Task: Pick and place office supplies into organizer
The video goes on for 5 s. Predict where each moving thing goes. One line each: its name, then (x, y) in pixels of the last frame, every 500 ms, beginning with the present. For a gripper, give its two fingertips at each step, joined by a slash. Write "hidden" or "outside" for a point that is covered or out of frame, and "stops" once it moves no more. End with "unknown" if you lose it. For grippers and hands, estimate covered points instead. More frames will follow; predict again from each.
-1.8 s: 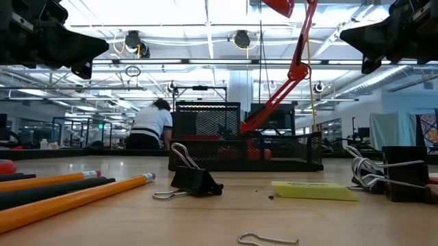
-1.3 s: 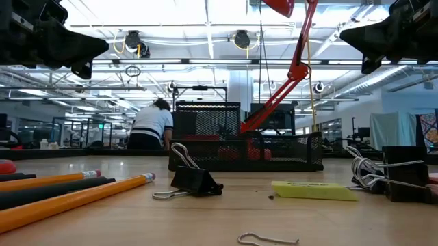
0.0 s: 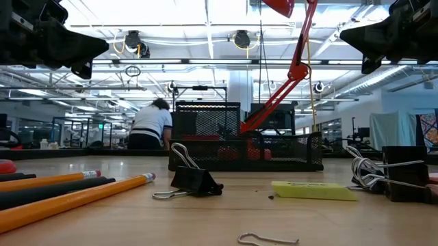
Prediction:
robot's left gripper: (108, 47)/(105, 44) (108, 47)/(105, 44) (108, 47)/(105, 44) (108, 47)/(105, 44) (108, 38)/(106, 35) (107, 27)/(105, 25) (108, 34)/(107, 34) (112, 39)/(110, 37) (111, 46)/(111, 46) (112, 50)/(110, 47) (112, 50)/(110, 47)
robot's right gripper: (344, 57)/(343, 57) (344, 56)/(343, 57) (344, 57)/(343, 57) (344, 56)/(343, 56) (344, 56)/(343, 56) (360, 34)/(359, 34) (385, 8)/(383, 10) outside outside outside/(437, 92) outside/(399, 99)

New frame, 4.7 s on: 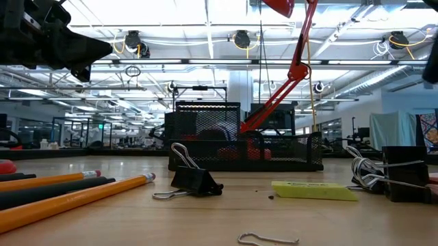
pink sticky note pad: (435, 187) (435, 187) (435, 187) (435, 187) (435, 187) (434, 185) (432, 183) (431, 182) (430, 182) (427, 178) (411, 149)
black binder clip: (368, 175) (368, 175) (368, 175) (368, 175) (368, 175) (363, 174) (356, 174) (352, 174) (352, 174) (348, 172) (345, 172)
robot's left gripper: (112, 50)/(110, 47) (112, 51)/(110, 48) (112, 53)/(110, 50) (112, 55)/(109, 53) (111, 57)/(109, 55) (111, 59)/(109, 57) (111, 62)/(109, 60) stops
robot's right gripper: outside/(430, 106) (433, 100)/(384, 93) outside/(423, 111) outside outside outside outside outside outside outside outside

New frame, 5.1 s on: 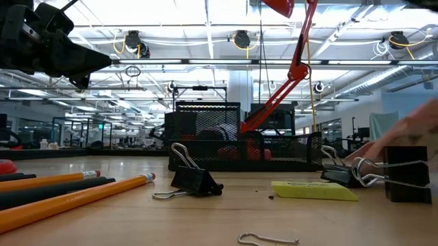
pink sticky note pad: (407, 141) (385, 92) (284, 51) (272, 82) (277, 104) (282, 125) (283, 133) (278, 131) (281, 139) (286, 150) (290, 158)
robot's right gripper: outside (410, 93)/(410, 93) (298, 56)/(298, 56) (282, 85)/(282, 85) (287, 104)/(287, 104) (289, 127)/(289, 127) (289, 135)/(289, 135) (281, 130)/(281, 130) (293, 148)/(293, 148) (292, 163)/(292, 158) (296, 152)/(294, 145)

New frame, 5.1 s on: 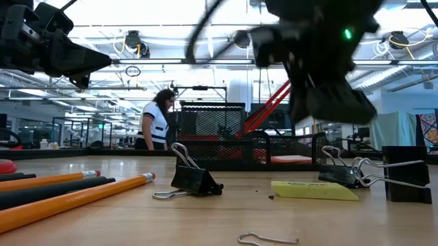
robot's left gripper: (111, 62)/(108, 60) (111, 62)/(108, 60) (111, 62)/(108, 60) (111, 64)/(108, 62) (106, 75)/(104, 73) (96, 63)/(92, 60) (64, 4)/outside outside (75, 99)/(77, 94) (82, 105)/(87, 96) (41, 164)/(54, 150)
robot's right gripper: (291, 134)/(289, 128) outside outside (329, 4)/(329, 4) (344, 28)/(344, 28) (346, 37)/(346, 37) (346, 36)/(346, 36) (346, 38)/(346, 38) (346, 39)/(345, 39) stops

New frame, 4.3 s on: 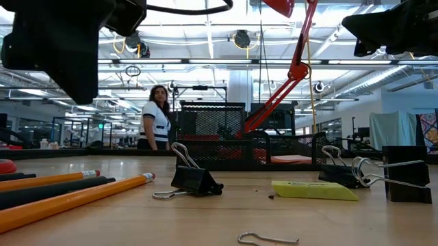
orange pencil: (42, 181) (42, 181) (42, 181) (42, 181) (42, 181) (42, 181) (43, 181) (45, 181) (48, 181) (51, 182) (53, 182)
robot's left gripper: (84, 103)/(87, 97) (64, 134)/(78, 116) (47, 167)/(61, 156) (56, 180)/(66, 177) (41, 205)/(44, 213) (57, 201)/(56, 212) (59, 205)/(58, 219) (63, 207)/(63, 214) (104, 185)/(105, 190) (126, 173)/(127, 177) (101, 177)/(107, 182)

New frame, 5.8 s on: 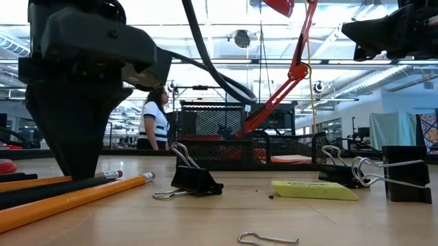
pink sticky note pad: (291, 160) (291, 160) (291, 160) (291, 160) (291, 160) (291, 160) (289, 160) (282, 160) (275, 159) (266, 159) (266, 159)
orange pencil: (53, 182) (67, 171) (81, 160) (102, 143) (150, 105) (198, 67) (235, 42) (225, 72) (215, 103) (209, 113) (208, 116)
black mesh desk organizer: (248, 141) (248, 141) (248, 141) (248, 141) (248, 141) (248, 141) (247, 141) (241, 141) (234, 141) (227, 141) (227, 141)
robot's left gripper: (70, 188)/(76, 193) (87, 185)/(88, 187) (142, 172)/(144, 172) (188, 114)/(189, 113) outside outside (262, 19)/(262, 17) (252, 60)/(253, 59) (238, 86)/(239, 85) (234, 94)/(234, 93) (235, 91)/(236, 89)

